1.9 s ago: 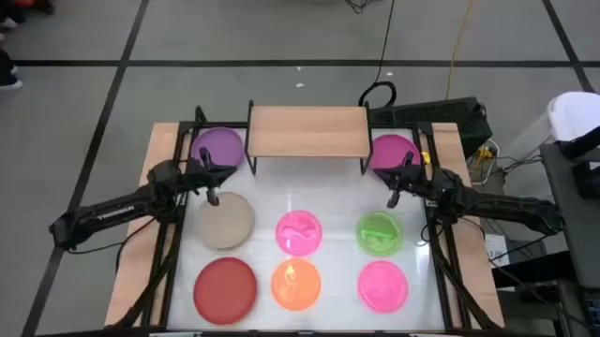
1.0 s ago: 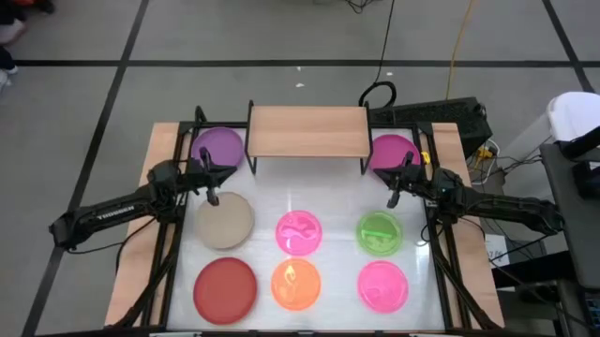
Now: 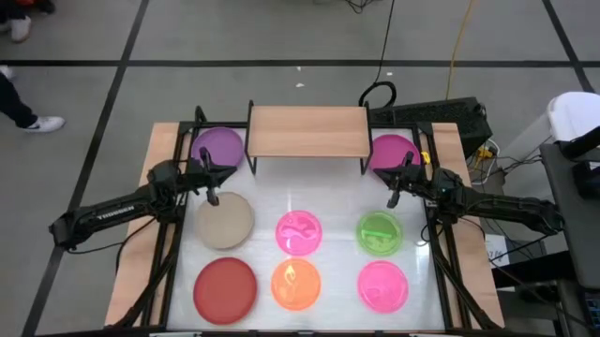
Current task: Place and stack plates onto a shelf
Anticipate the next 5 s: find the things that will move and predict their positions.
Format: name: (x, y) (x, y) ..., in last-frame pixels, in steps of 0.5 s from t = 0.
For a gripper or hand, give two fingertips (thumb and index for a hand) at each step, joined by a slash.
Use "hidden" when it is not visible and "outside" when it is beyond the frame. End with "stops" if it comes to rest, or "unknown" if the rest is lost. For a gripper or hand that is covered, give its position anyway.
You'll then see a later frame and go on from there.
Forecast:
hand of person in black on the left: outside outside outside (23, 146)/(23, 158) (83, 176)/(79, 190) (46, 183)/(49, 197) (22, 174)/(27, 190) (21, 154)/(22, 174) outside outside outside
hand of person in black on the right: outside outside (21, 92)/(32, 89) (94, 162)/(104, 166) (128, 183)/(140, 180) (109, 164)/(123, 156) (63, 126)/(76, 118) (9, 86)/(19, 82) outside outside outside
hand of person in white on the left: outside outside outside outside outside outside (76, 31)/(80, 35) (112, 40)/(116, 45) (105, 27)/(109, 32) (84, 9)/(90, 14) outside
hand of person in white on the right: outside outside outside outside outside outside (87, 11)/(89, 16) (123, 21)/(125, 25) (121, 17)/(124, 21) (108, 7)/(112, 11) outside
robot's right gripper: (373, 172)/(373, 171) (373, 172)/(373, 171) (373, 172)/(373, 171) (373, 172)/(373, 171) (373, 172)/(373, 171) (373, 172)/(373, 171) (373, 171)/(373, 171) (373, 172)/(373, 172) (372, 176)/(372, 176) (369, 181)/(369, 181) (358, 192)/(358, 191)

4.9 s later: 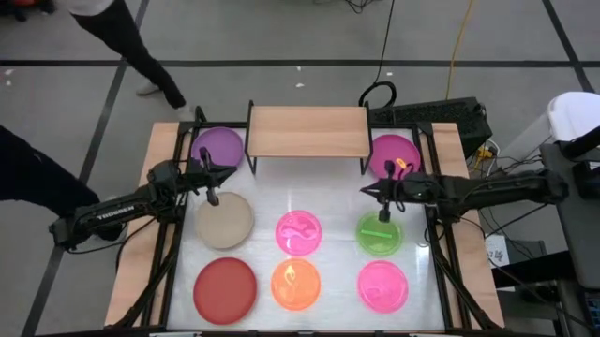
translucent green plate: (380, 233) (380, 234) (381, 235) (378, 234) (362, 225) (346, 215) (341, 183) (337, 151) (333, 126) stops
robot's right gripper: (360, 190)/(360, 189) (358, 198)/(358, 197) (359, 212)/(360, 206) (372, 219)/(372, 211) (369, 211)/(369, 211) (349, 190)/(349, 190) (356, 117)/(356, 117) (348, 113)/(348, 113) (350, 112)/(351, 111) (348, 112)/(353, 109) (353, 135)/(355, 130)

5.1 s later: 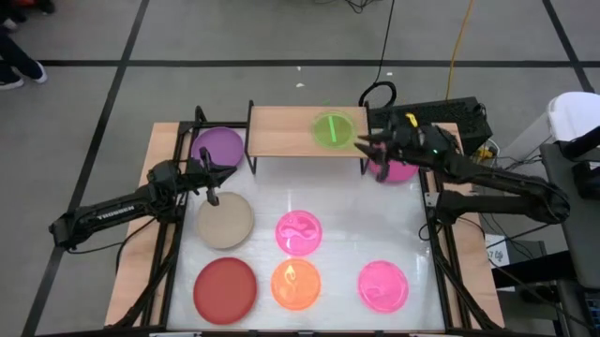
robot's left gripper: (237, 168)/(237, 170) (237, 168)/(237, 170) (234, 165)/(234, 166) (244, 171)/(245, 172) (273, 209)/(273, 211) (283, 213)/(283, 218) (281, 215)/(282, 219) (280, 215)/(282, 220) (280, 214)/(282, 218) (283, 210)/(285, 215) (285, 216)/(287, 221)
robot's right gripper: (357, 144)/(358, 138) (358, 177)/(359, 171) stops

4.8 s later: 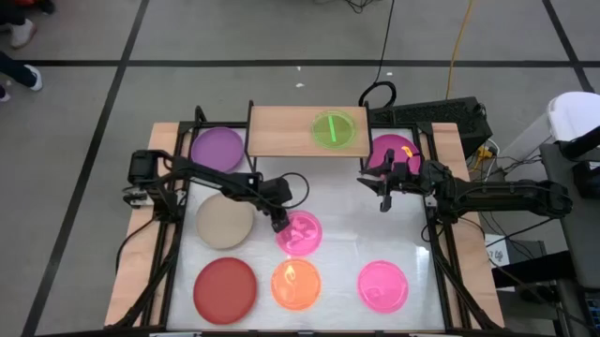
translucent pink plate: (298, 233) (309, 207) (320, 181) (328, 151) (335, 118) (334, 117) (333, 126) stops
robot's left gripper: (285, 216)/(287, 220) (285, 217)/(286, 219) (302, 190)/(302, 190) (310, 103)/(310, 103) (317, 102)/(317, 103) (317, 102)/(318, 102) (314, 104)/(317, 107) (313, 91)/(318, 98) (300, 111)/(304, 122) (278, 156)/(279, 167) (273, 154)/(276, 164)
robot's right gripper: (357, 177)/(358, 171) (357, 177)/(358, 171) (362, 177)/(362, 171) (373, 177)/(373, 170) (372, 178)/(371, 171) (371, 178)/(371, 171) (371, 177)/(371, 171) (370, 178)/(370, 172) (369, 181)/(369, 174) (366, 187)/(365, 181) (354, 201)/(354, 195)

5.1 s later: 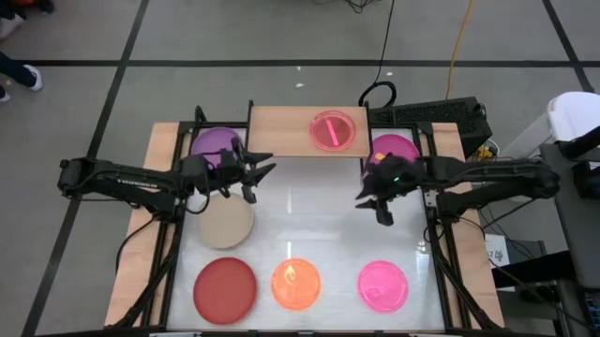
translucent pink plate: (382, 286) (382, 286) (382, 286) (382, 286) (382, 286) (382, 286) (380, 282) (352, 260) (320, 178) (328, 139) (332, 128)
robot's right gripper: (357, 207)/(356, 201) (374, 237)/(373, 232) (376, 257)/(375, 252) (378, 263)/(377, 258) (377, 262)/(376, 257) (376, 262)/(375, 258) (375, 261)/(375, 261) (346, 235)/(346, 235) (331, 155)/(331, 155) (349, 107)/(349, 107) (348, 104)/(348, 104)

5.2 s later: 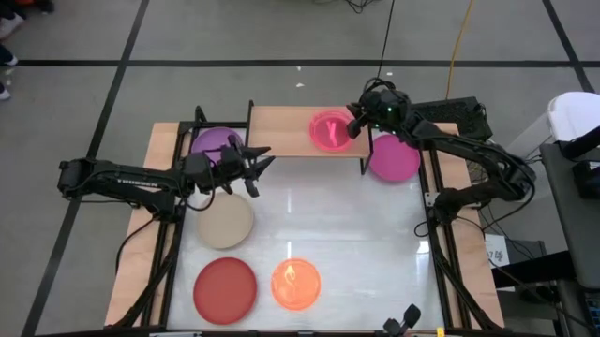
translucent orange plate: (295, 285) (295, 285) (295, 285) (295, 285) (295, 285) (296, 284) (298, 284) (300, 284) (312, 228) (328, 158) (337, 116)
robot's left gripper: (271, 148)/(275, 157) (275, 158)/(278, 167) (296, 181)/(299, 190) (299, 215)/(301, 222) (292, 240)/(294, 247) (292, 256)/(292, 263) (293, 259)/(294, 266) (295, 259)/(295, 260) (318, 193)/(318, 193) (321, 103)/(321, 103) (322, 106)/(322, 107)
robot's right gripper: (348, 105)/(350, 103) (346, 127)/(348, 119) (354, 174)/(353, 165) (352, 191)/(350, 182) (352, 195)/(350, 185) (352, 195)/(350, 185) (352, 195)/(350, 186) (351, 191)/(349, 182) (369, 195)/(366, 185) (377, 199)/(374, 188) (376, 196)/(373, 186)

